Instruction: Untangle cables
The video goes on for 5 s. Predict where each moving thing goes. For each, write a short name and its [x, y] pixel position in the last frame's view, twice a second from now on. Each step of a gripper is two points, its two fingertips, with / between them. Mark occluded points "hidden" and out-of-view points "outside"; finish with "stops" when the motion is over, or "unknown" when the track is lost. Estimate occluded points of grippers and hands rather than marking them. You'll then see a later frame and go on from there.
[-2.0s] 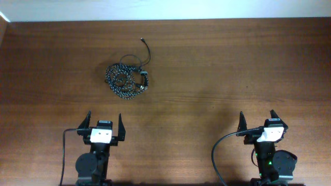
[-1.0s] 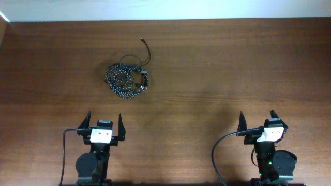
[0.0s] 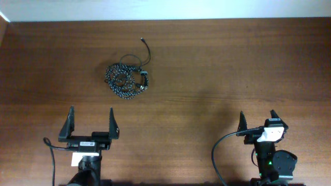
black-and-white braided cable: [126, 81] [126, 81] [126, 81] [126, 81] [126, 81] [126, 81] [126, 81] [128, 79] [132, 79] [139, 79] [148, 104]
thin black cable: [133, 67] [133, 67] [133, 67] [133, 67] [133, 67] [133, 67] [133, 67] [135, 65] [140, 66] [150, 67] [159, 97]
robot's left gripper: [73, 106]/[110, 107] [76, 107]/[114, 115] [69, 102]/[105, 103] [86, 85]/[117, 83] [93, 87]/[120, 80] [96, 80]/[121, 74] [102, 88]/[125, 82] [110, 84]/[118, 82] [119, 87]/[120, 87] [117, 81]/[118, 81] [130, 110]/[131, 111]

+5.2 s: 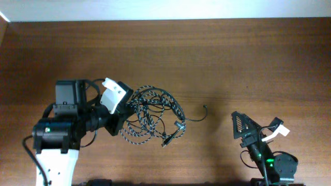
black-and-white braided cable: [152, 114] [149, 109] [147, 107] [164, 106] [150, 102] [138, 98] [157, 108] [187, 81] [181, 84] [165, 96] [129, 91]
thin black cable: [163, 110] [160, 105] [157, 102] [183, 95] [176, 96] [171, 97] [188, 112] [214, 104] [209, 108] [196, 116] [167, 110]
robot's left gripper: [134, 109]/[135, 109] [137, 107]/[138, 107] [132, 104]/[133, 104] [142, 107]/[143, 107] [85, 111]/[86, 110] [123, 95]/[124, 95] [148, 103]/[148, 104] [118, 105]/[141, 108] [162, 81]/[174, 95] [153, 98]/[153, 98] [129, 94]/[129, 94]
robot's right gripper: [235, 113]/[242, 115] [221, 95]/[230, 89] [163, 107]/[173, 95] [234, 64]/[234, 64] [311, 68]/[323, 79] [194, 91]/[217, 87] [173, 116]/[184, 98] [223, 77]/[223, 77] [203, 90]/[203, 90] [192, 96]/[192, 96] [196, 99]/[206, 98]

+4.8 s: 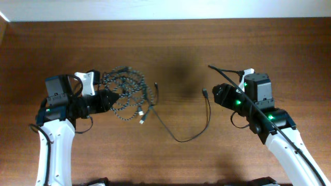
black-and-white braided cable: [125, 92] [136, 90] [138, 90] [138, 90] [137, 90] [136, 91] [135, 93] [135, 95] [142, 98] [146, 98] [142, 98]
thin black cable: [167, 112] [167, 108] [167, 107] [167, 107] [166, 107] [166, 107] [166, 107] [167, 107] [169, 107] [172, 109] [164, 99]
robot's left gripper: [115, 97]/[116, 96] [130, 94]/[130, 94] [130, 94]/[130, 95] [129, 95]/[130, 95] [129, 95]/[129, 95] [127, 98]/[127, 98] [127, 100]/[127, 100] [128, 100]/[128, 100] [137, 102]/[137, 102] [139, 101]/[139, 102] [125, 106]/[125, 106]
robot's right gripper: [215, 89]/[227, 94] [171, 110]/[175, 106] [168, 92]/[172, 90] [167, 88]/[171, 88] [163, 86]/[165, 86] [173, 77]/[173, 77] [169, 103]/[175, 100] [159, 98]/[168, 94] [165, 95]/[165, 95] [164, 104]/[175, 100] [170, 90]/[170, 90]

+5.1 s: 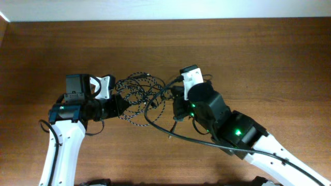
black-and-white braided cable: [141, 98] [128, 102] [137, 95] [142, 95] [140, 98] [136, 101] [135, 100] [133, 100] [130, 100] [174, 101] [161, 112]
thin black cable: [163, 98] [151, 100] [157, 98] [164, 101] [162, 104] [159, 107] [155, 105] [150, 102] [146, 101] [184, 102] [173, 111]
robot's left gripper: [125, 106]/[126, 105] [121, 106]/[122, 106] [128, 98]/[128, 98] [130, 99]/[130, 99] [130, 100]/[131, 100] [125, 105]/[125, 105] [123, 104]/[123, 104] [125, 104]/[125, 104] [123, 104]/[124, 104] [114, 102]/[134, 97] [133, 96]/[149, 106]
robot's right gripper: [175, 87]/[175, 87] [205, 79]/[213, 78] [161, 105]/[166, 101] [171, 94]/[177, 94] [161, 93]/[165, 94] [206, 78]/[206, 78] [162, 107]/[169, 104] [154, 100]/[162, 95] [150, 99]/[150, 99] [199, 88]/[199, 88] [167, 93]/[167, 93]

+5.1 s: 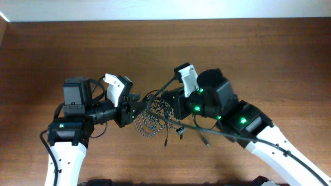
black-and-white braided cable: [156, 115] [162, 122] [160, 124] [157, 125] [155, 122] [154, 121] [154, 122] [156, 124] [156, 123] [163, 119] [170, 115]
thin black cable: [170, 113] [175, 116] [175, 115] [176, 114] [175, 110] [173, 109] [172, 110] [172, 109] [172, 105] [175, 102] [179, 98]
robot's left gripper: [139, 97]/[147, 104] [156, 95]/[161, 106] [167, 106]/[167, 106] [160, 108]/[160, 108] [159, 101]/[159, 101] [160, 101]/[160, 101] [159, 101]/[159, 101] [158, 106]/[158, 106] [161, 100]/[161, 100] [155, 95]/[168, 112] [173, 97]/[174, 99]
robot's right gripper: [163, 96]/[163, 95] [170, 100]/[170, 100] [170, 100]/[170, 100] [205, 84]/[213, 85] [176, 109]/[181, 104] [172, 96]/[177, 91] [175, 95]/[175, 95] [178, 97]/[184, 92] [169, 98]/[171, 95] [183, 83]/[183, 83] [178, 87]/[178, 87]

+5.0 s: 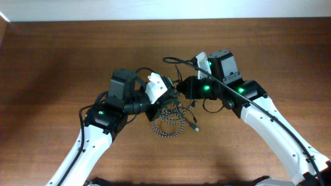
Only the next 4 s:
black-and-white braided cable: [170, 115] [167, 112] [165, 108] [164, 105] [159, 104] [149, 105] [139, 106] [126, 111] [114, 118]
thin black cable: [179, 98] [178, 98] [176, 97] [174, 96] [169, 95] [160, 93] [150, 91] [132, 92] [113, 94]
robot's left gripper: [173, 97]/[174, 99] [170, 87]/[175, 93] [153, 75]/[163, 80] [149, 69]/[170, 78] [160, 75]/[160, 75] [109, 79]/[109, 79] [141, 81]/[141, 81] [130, 95]/[130, 95] [93, 87]/[94, 87]
robot's right gripper: [178, 87]/[178, 87] [178, 89]/[178, 89] [178, 89]/[178, 89] [176, 92]/[176, 92] [175, 90]/[175, 90] [212, 88]/[217, 91] [172, 100]/[178, 96] [217, 77]/[218, 77] [260, 81]/[271, 92]

